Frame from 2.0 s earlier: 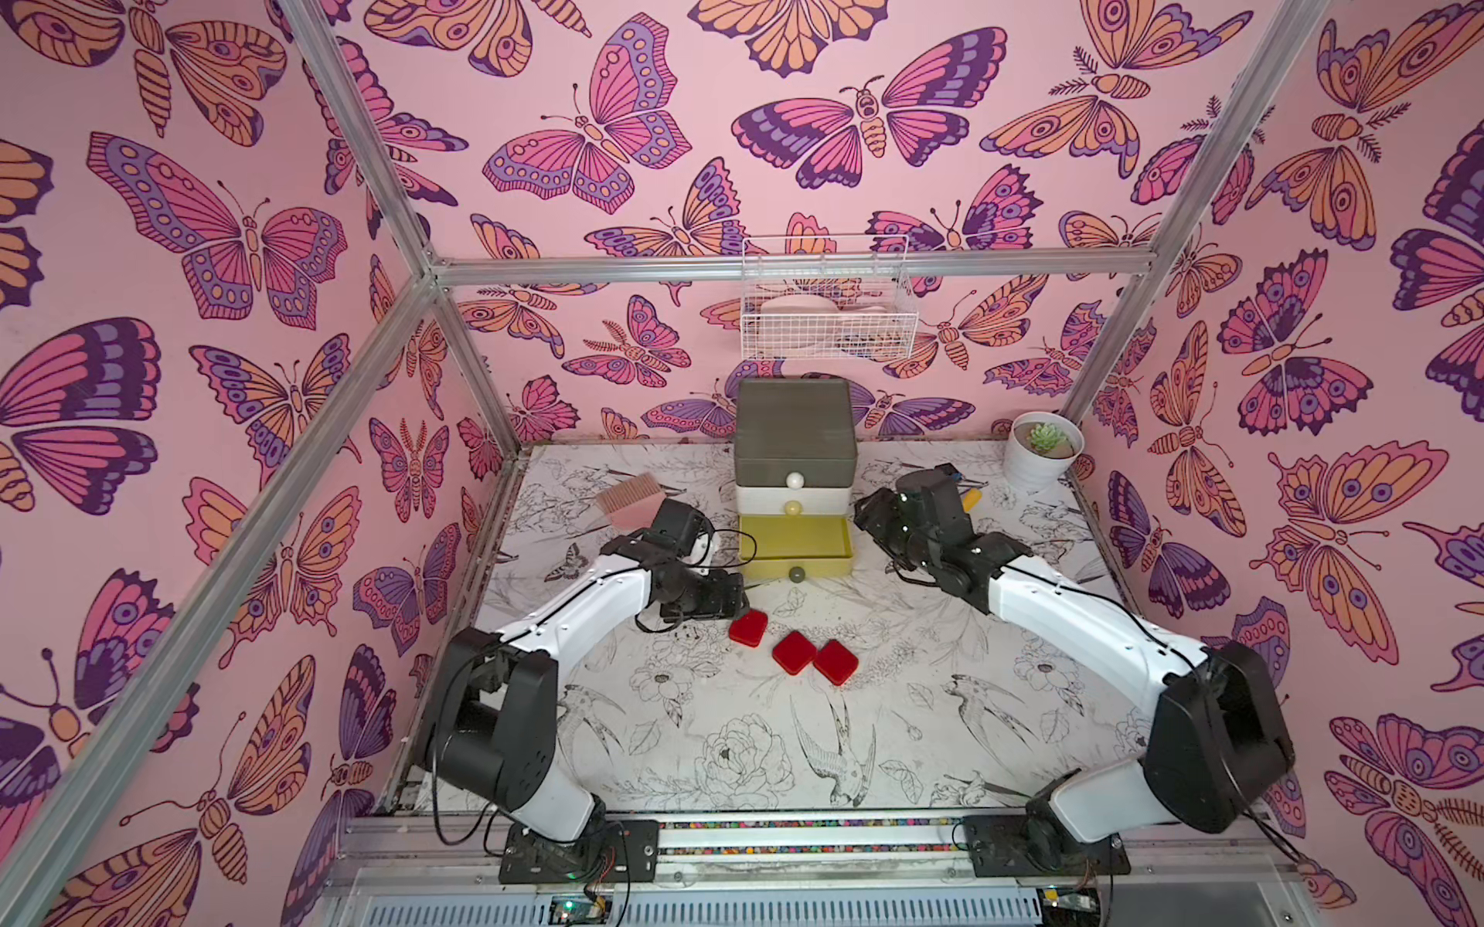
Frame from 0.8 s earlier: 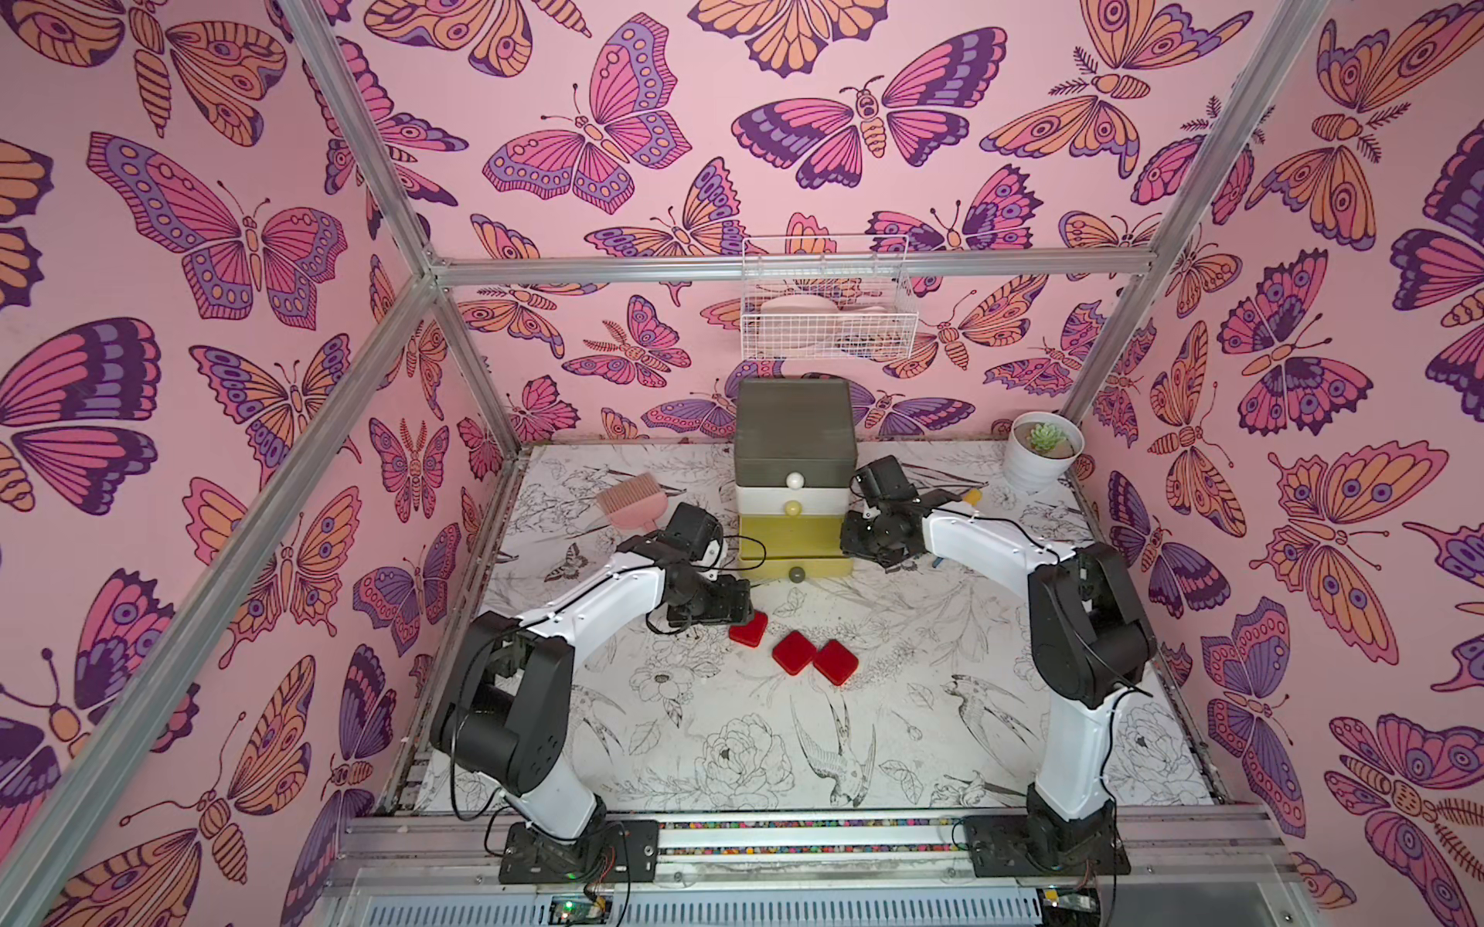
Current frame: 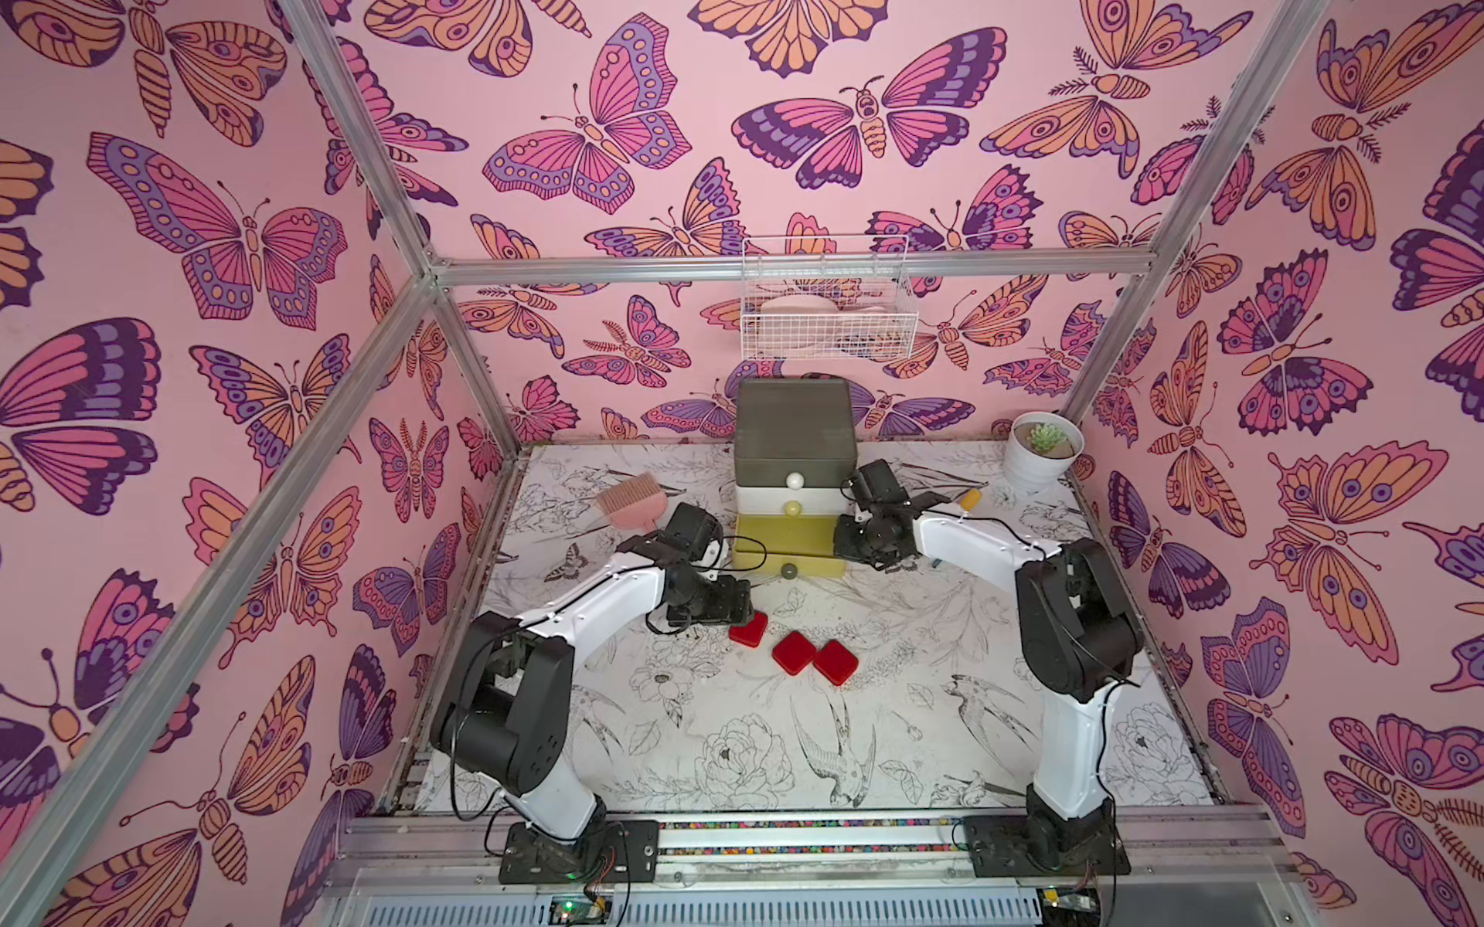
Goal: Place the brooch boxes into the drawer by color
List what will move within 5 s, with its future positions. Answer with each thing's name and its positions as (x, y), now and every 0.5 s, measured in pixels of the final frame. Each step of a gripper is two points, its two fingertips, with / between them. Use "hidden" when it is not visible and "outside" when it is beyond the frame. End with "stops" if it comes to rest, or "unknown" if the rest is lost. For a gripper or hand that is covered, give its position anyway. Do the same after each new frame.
red brooch box: (747, 628) (747, 628) (747, 628) (747, 628) hidden hidden hidden hidden hidden hidden (756, 570)
robot's left gripper: (706, 617)/(752, 616) (704, 616)/(750, 614) (704, 616)/(750, 614) (710, 624)/(754, 624) (722, 629)/(763, 636) (726, 631)/(760, 637) (722, 620)/(754, 627) (736, 556)/(769, 559) stops
robot's right gripper: (843, 549)/(847, 550) (846, 556)/(850, 556) (842, 566)/(856, 568) (838, 548)/(868, 554) (842, 547)/(873, 553) (844, 547)/(875, 554) (844, 550)/(875, 557) (844, 552)/(875, 559) stops

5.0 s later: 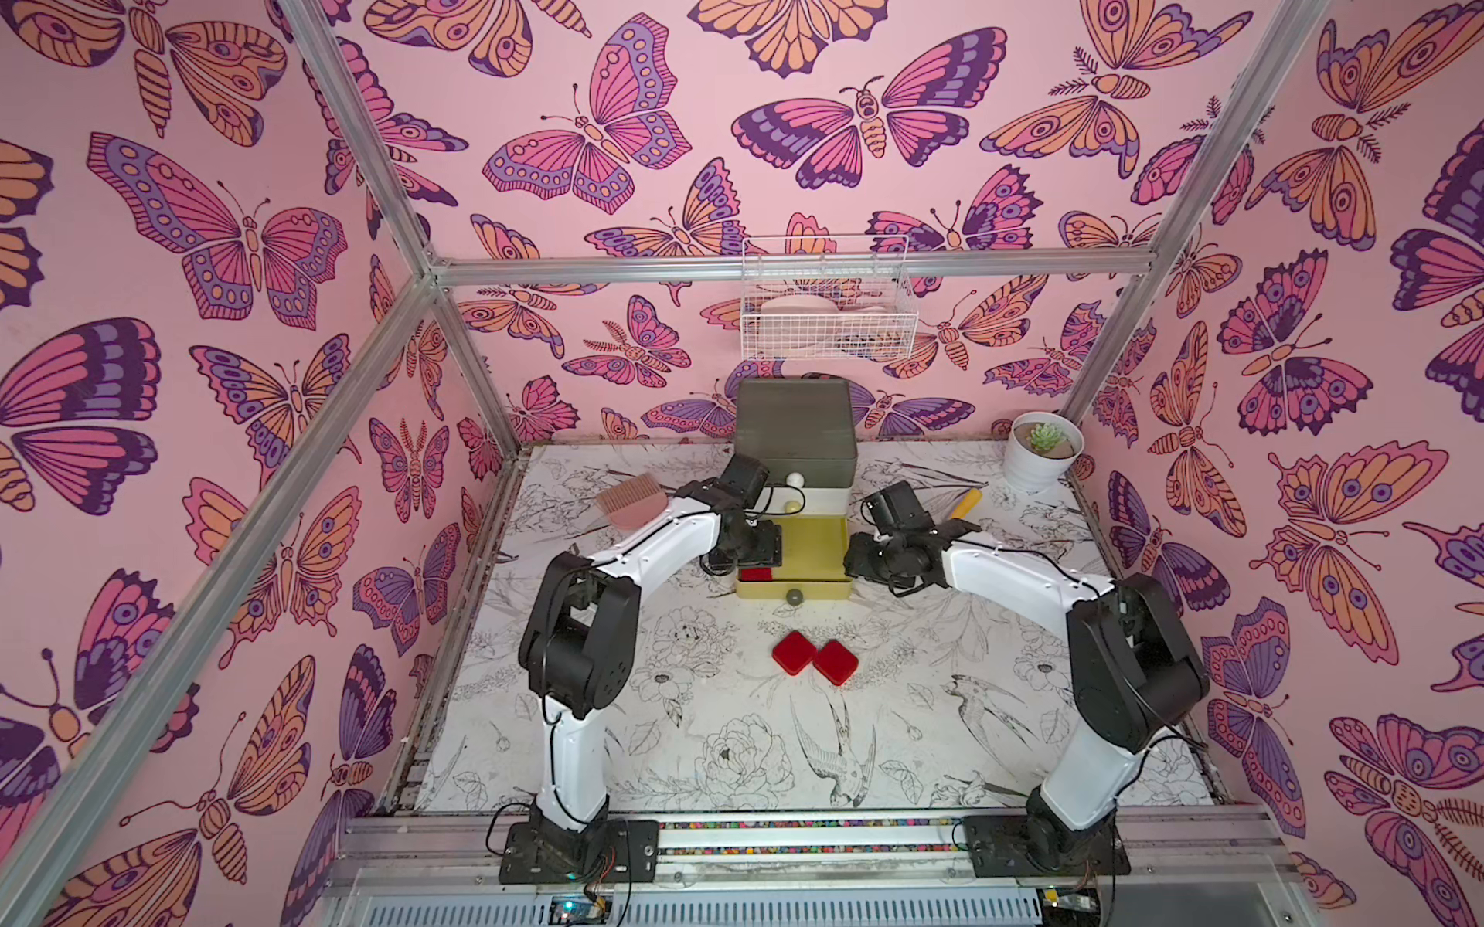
red brooch box: (793, 651) (793, 651) hidden hidden hidden hidden hidden hidden hidden (793, 570) hidden
robot's left gripper: (740, 561)/(779, 558) (743, 554)/(785, 559) (764, 629)/(799, 652) (769, 649)/(804, 674) (776, 645)/(804, 664) (779, 631)/(806, 649) (798, 564)/(828, 578) (783, 566)/(815, 574) stops
robot's right gripper: (844, 562)/(875, 570) (845, 555)/(877, 563) (869, 548)/(901, 561) (869, 552)/(902, 565) stops

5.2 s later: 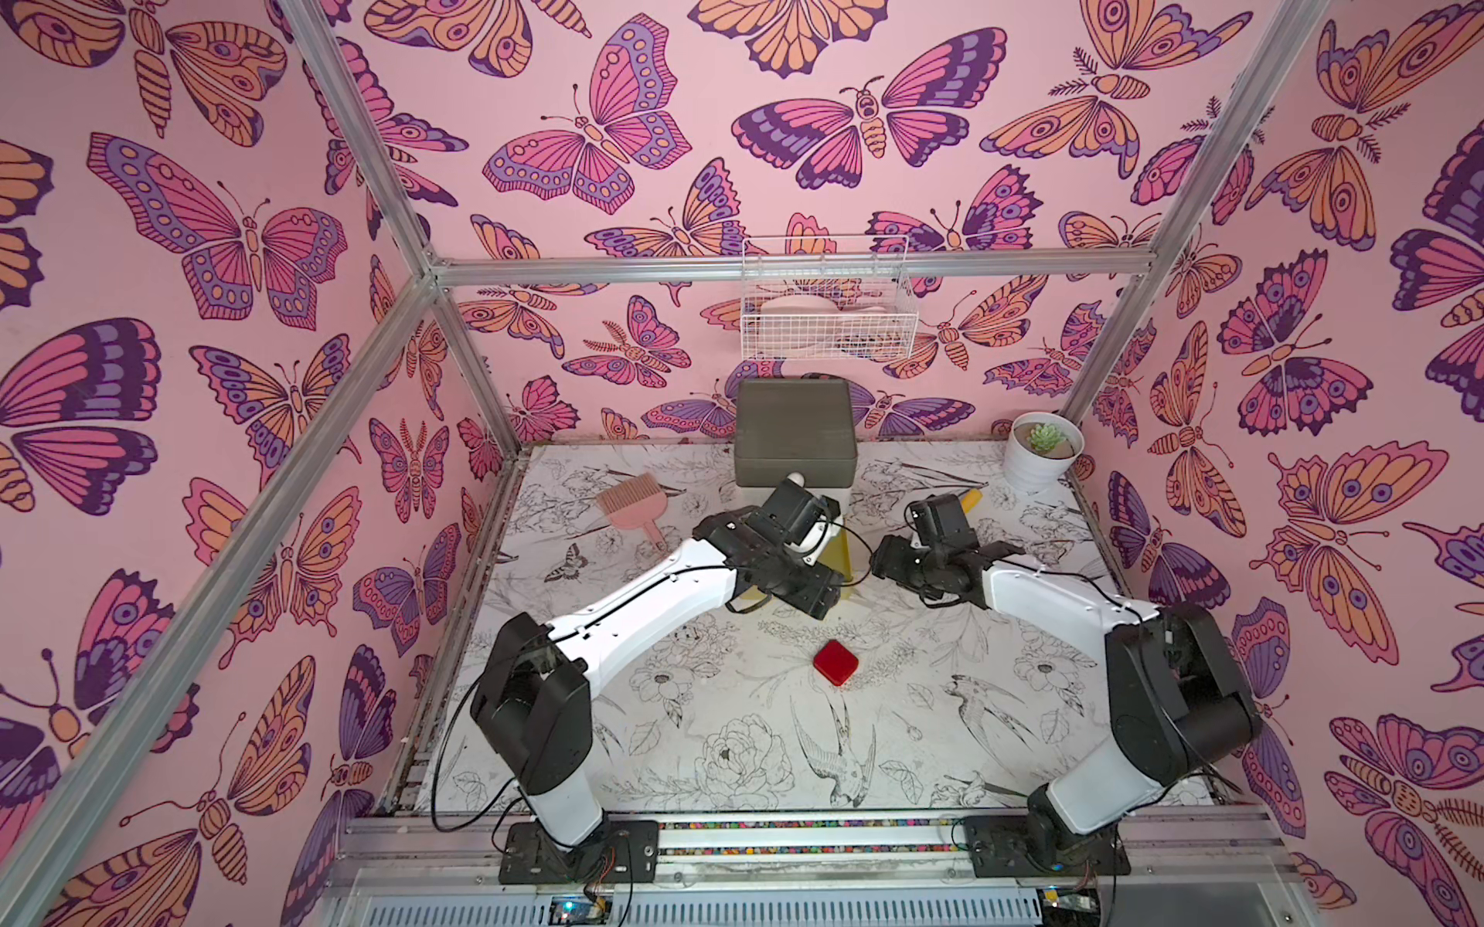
red brooch box: (835, 663) (835, 663) (835, 663) (835, 663) (835, 663) hidden hidden hidden (823, 570) stops
robot's left gripper: (798, 579)/(837, 600) (815, 641)/(848, 668) (817, 649)/(851, 676) (819, 653)/(849, 677) (819, 650)/(846, 671) (820, 552)/(855, 568) (809, 548)/(844, 551) (816, 559)/(851, 560) (812, 565)/(849, 567) (810, 566)/(851, 568) (813, 512)/(858, 517)
robot's right gripper: (871, 560)/(904, 575) (922, 524)/(954, 544) (931, 521)/(963, 541) (930, 521)/(962, 541) (930, 521)/(962, 541) (927, 522)/(958, 542) (928, 528)/(959, 549) (928, 538)/(959, 559) (928, 542)/(959, 563) (925, 541)/(956, 562) (874, 542)/(902, 560)

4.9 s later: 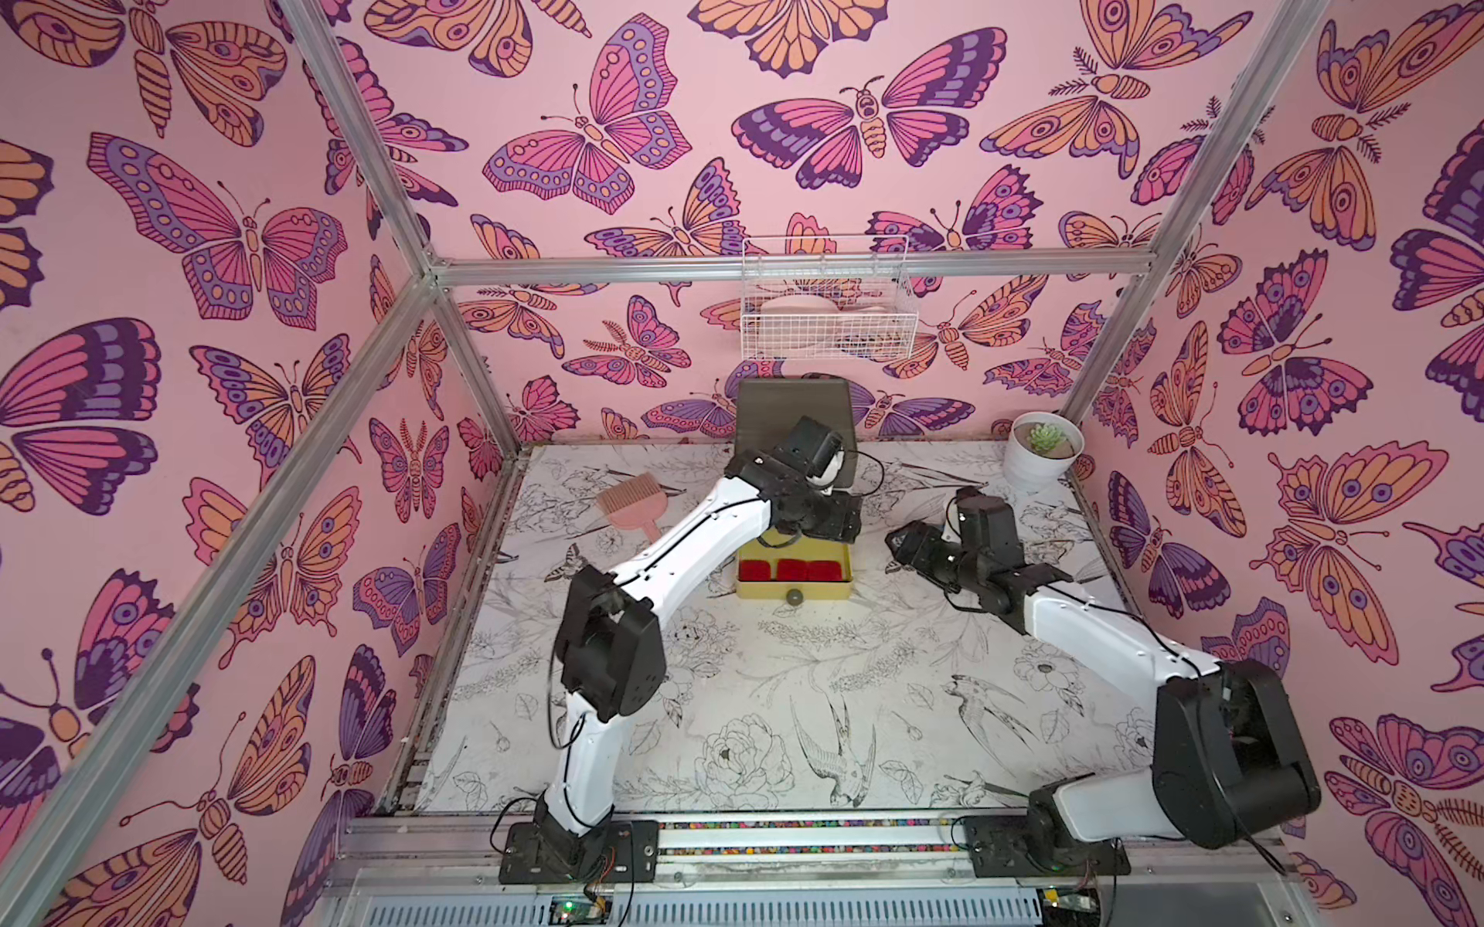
yellow drawer: (793, 556) (793, 556) (793, 556) (793, 556) (793, 556) (793, 553) (793, 538) (793, 531) (793, 531) (793, 527) (793, 515)
red brooch box: (756, 570) (756, 570) (756, 570) (756, 570) (756, 570) (756, 565) (756, 545) (756, 535) (756, 535) (756, 530) hidden
red brooch box: (793, 570) (793, 570) (793, 570) (793, 570) (793, 570) (793, 565) (793, 545) (791, 535) (791, 535) (791, 530) hidden
red brooch box: (823, 570) (823, 570) hidden hidden hidden hidden hidden hidden (821, 535) (821, 530) hidden
robot's left gripper: (816, 525)/(860, 530) (711, 494)/(754, 489) (694, 543)/(736, 536) (674, 539)/(716, 530) (673, 543)/(714, 533) (664, 544)/(706, 533) (665, 554)/(706, 544) (663, 562)/(705, 552) (650, 558)/(690, 545) stops
robot's right gripper: (887, 538)/(915, 557) (798, 588)/(825, 598) (779, 590)/(805, 595) (780, 594)/(806, 597) (785, 597)/(804, 598) (788, 596)/(803, 597) (789, 567)/(804, 568) (787, 549)/(817, 551) (846, 555)/(848, 556) (828, 551)/(829, 552) (829, 527)/(830, 527)

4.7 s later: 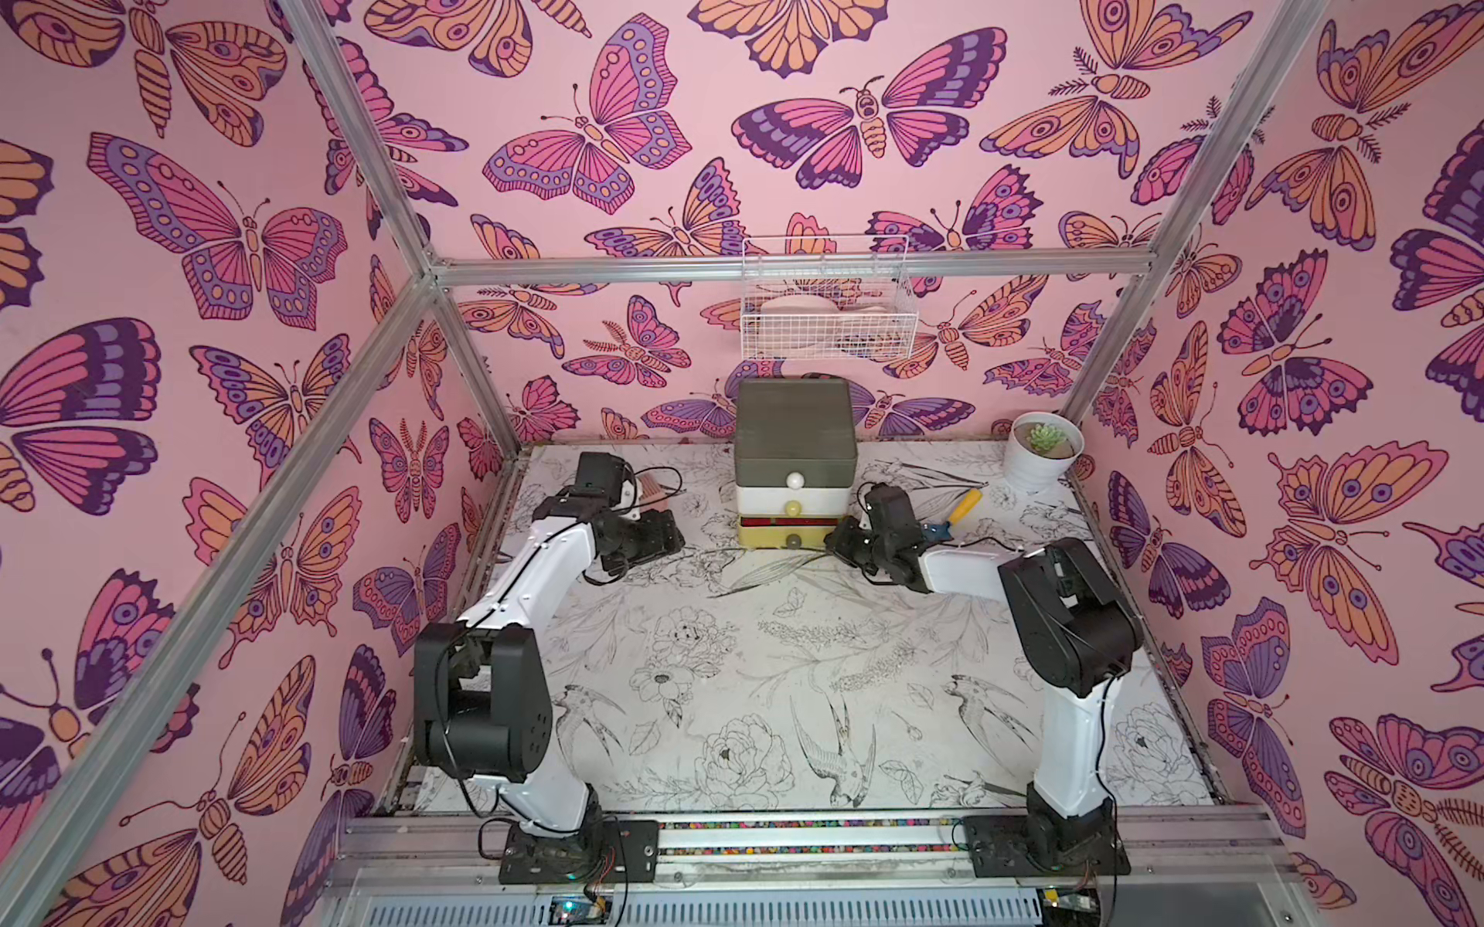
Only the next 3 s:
robot's left gripper: (643, 557)/(683, 542) (643, 557)/(683, 542) (591, 537)/(646, 519) (541, 567)/(597, 550) (558, 590)/(612, 576) (575, 585)/(630, 578) (578, 570)/(634, 566)
robot's right gripper: (826, 539)/(828, 540) (830, 534)/(830, 535) (851, 512)/(872, 532) (976, 498)/(1026, 530) (1003, 548)/(1064, 566) (984, 566)/(1042, 577) (981, 562)/(1038, 571)

